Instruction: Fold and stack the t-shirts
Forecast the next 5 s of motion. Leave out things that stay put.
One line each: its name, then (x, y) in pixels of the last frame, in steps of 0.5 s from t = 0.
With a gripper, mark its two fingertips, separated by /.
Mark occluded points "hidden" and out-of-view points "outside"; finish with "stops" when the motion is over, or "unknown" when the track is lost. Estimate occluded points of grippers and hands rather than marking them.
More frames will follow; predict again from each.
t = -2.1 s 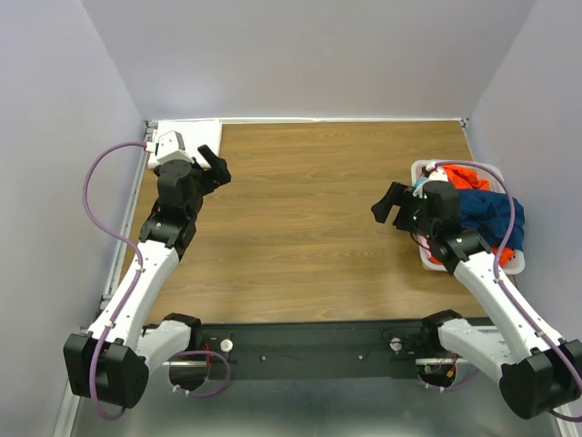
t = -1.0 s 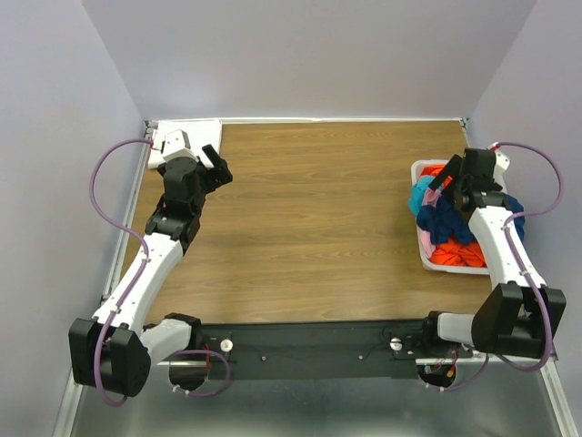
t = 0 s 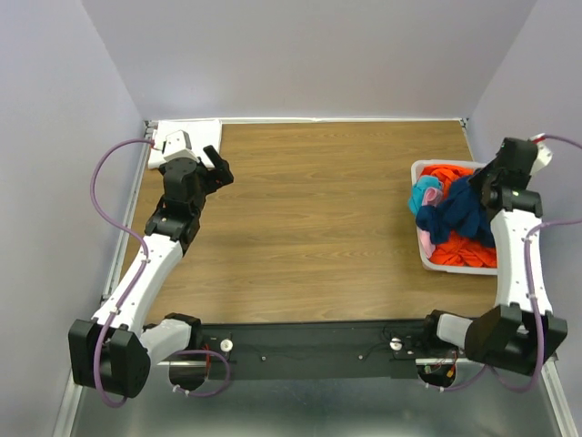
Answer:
dark blue t-shirt: (460, 210) (435, 136) (340, 157) (305, 216) (305, 217) (305, 217) (305, 215) (300, 204) (292, 170) (268, 159) (291, 150)
robot's left gripper: (197, 172)/(226, 162) (201, 171)/(230, 162) (194, 184)/(220, 170) (209, 203)/(234, 190) (217, 228)/(241, 215) (238, 234)/(243, 231) (247, 230)/(247, 230) (243, 180)/(243, 180) (200, 88)/(200, 88) (126, 56)/(126, 56) (199, 22)/(199, 22)
robot's right gripper: (478, 182)/(479, 183) (473, 69)/(474, 70) (339, 128)/(345, 124) (348, 196)/(374, 193) (356, 243)/(383, 245) (344, 267)/(371, 267) (343, 281)/(365, 280) (353, 232)/(353, 232) (376, 127)/(376, 127) (394, 94)/(394, 94) (382, 56)/(382, 56)

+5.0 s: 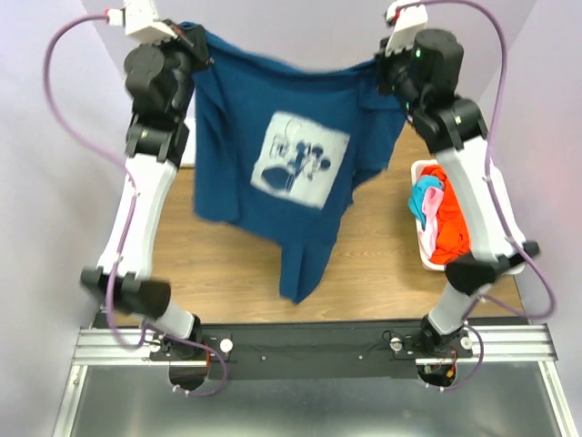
dark blue t-shirt: (291, 150) (314, 66) (324, 167) (326, 187) (326, 187) (326, 187) (322, 191) (313, 197) (305, 200) stops
robot's left gripper: (197, 24)/(197, 24) (198, 19)/(198, 19) (194, 200)/(216, 188) (205, 168)/(230, 155) (242, 145)/(265, 138) (245, 155)/(268, 149) (242, 179)/(266, 174) (230, 226)/(255, 218) (222, 228)/(247, 216) (189, 252)/(206, 235) (200, 242)/(200, 242)
robot's right gripper: (379, 61)/(379, 61) (412, 56)/(412, 56) (313, 268)/(327, 245) (316, 237)/(343, 225) (344, 190)/(372, 193) (338, 188)/(364, 189) (337, 195)/(363, 194) (330, 198)/(354, 193) (329, 194)/(353, 188) (329, 192)/(356, 189) (333, 196)/(360, 195)

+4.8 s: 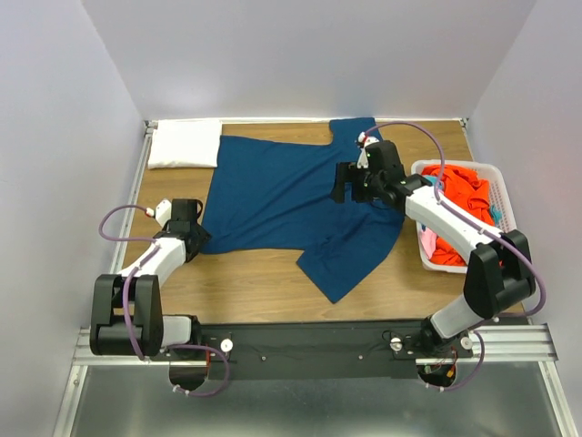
dark blue t-shirt: (305, 200) (305, 200) (305, 200) (305, 200) (309, 209) (310, 216) (309, 218) (309, 211) (310, 200) (310, 195) (310, 193)
robot's left gripper: (196, 246)/(204, 238) (200, 241)/(200, 241) (198, 235)/(198, 235) (198, 235)/(198, 235) (196, 236)/(196, 236) (195, 246)/(195, 246) (190, 248)/(190, 248) (194, 230)/(194, 230) (196, 209)/(196, 209) (201, 195)/(201, 195) (199, 192)/(214, 176)
robot's right gripper: (331, 195)/(358, 193) (326, 213)/(353, 208) (317, 291)/(344, 279) (324, 296)/(340, 289) (360, 311)/(360, 311) (374, 325)/(374, 325) (371, 318)/(371, 318) (375, 266)/(375, 266) (385, 225)/(385, 225) (392, 198)/(392, 198) (383, 178)/(384, 178)

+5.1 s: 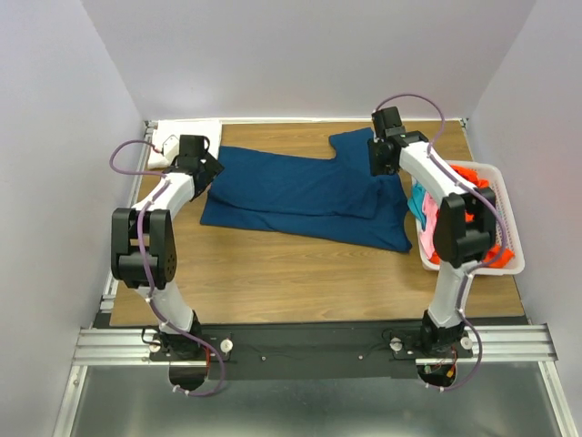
robot's left gripper: (195, 190)/(215, 171) (215, 192)/(238, 176) (214, 202)/(237, 187) (211, 199)/(233, 183) (211, 191)/(233, 175) (210, 184)/(231, 169) (221, 185)/(243, 170) (219, 200)/(241, 186) (218, 200)/(240, 187) (217, 202)/(240, 189) (222, 193)/(245, 179)
robot's right gripper: (375, 174)/(385, 173) (356, 191)/(383, 192) (358, 214)/(375, 216) (363, 210)/(369, 211) (361, 187)/(361, 187) (342, 171)/(367, 172) (332, 182)/(356, 182) (331, 176)/(351, 176) (342, 172)/(342, 172) (318, 170)/(343, 169) (336, 182)/(363, 182)

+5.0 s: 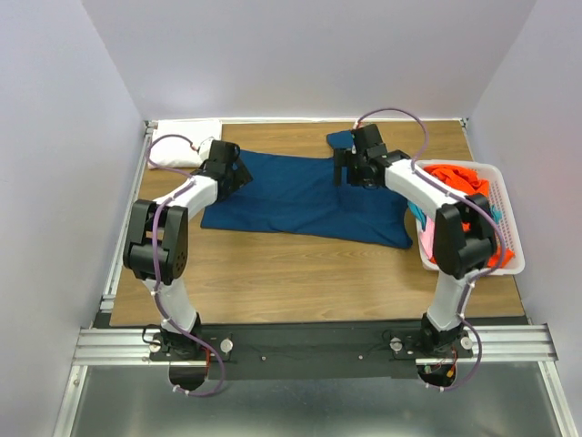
dark blue t-shirt: (309, 192) (309, 192) (308, 212) (305, 222) stops
robot's left gripper: (222, 193)/(245, 179) (229, 199)/(252, 187) (222, 232)/(246, 218) (214, 249)/(238, 233) (188, 199)/(211, 179) (189, 185)/(205, 172) (195, 190)/(204, 183) (200, 187)/(200, 187) (204, 191)/(204, 191) (204, 188)/(204, 188) (204, 186)/(204, 186)
robot's right gripper: (336, 182)/(363, 183) (349, 217)/(377, 217) (351, 233)/(378, 232) (347, 246)/(375, 245) (341, 202)/(370, 204) (348, 201)/(378, 203) (351, 206)/(380, 208) (348, 196)/(377, 199) (342, 134)/(369, 138) (341, 145)/(361, 146) (351, 154)/(357, 154)

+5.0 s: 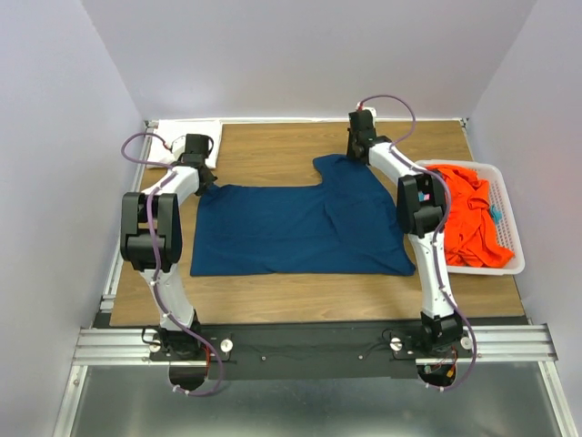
dark blue t-shirt: (305, 225) (305, 225) (302, 229) (302, 235) (302, 238) stops
robot's left gripper: (204, 186)/(204, 186) (206, 188)/(206, 188) (202, 198)/(202, 198) (197, 202)/(197, 202) (191, 211)/(191, 211) (183, 223)/(187, 219) (175, 206)/(195, 185) (200, 220)/(223, 204) (200, 224)/(222, 209) stops
robot's right gripper: (351, 154)/(357, 154) (356, 157)/(356, 157) (371, 175)/(371, 175) (383, 190)/(383, 190) (390, 209)/(390, 209) (380, 242)/(386, 243) (354, 236)/(379, 240) (341, 228)/(366, 231) (331, 236)/(353, 237) (312, 248)/(332, 242) (334, 219)/(359, 221)

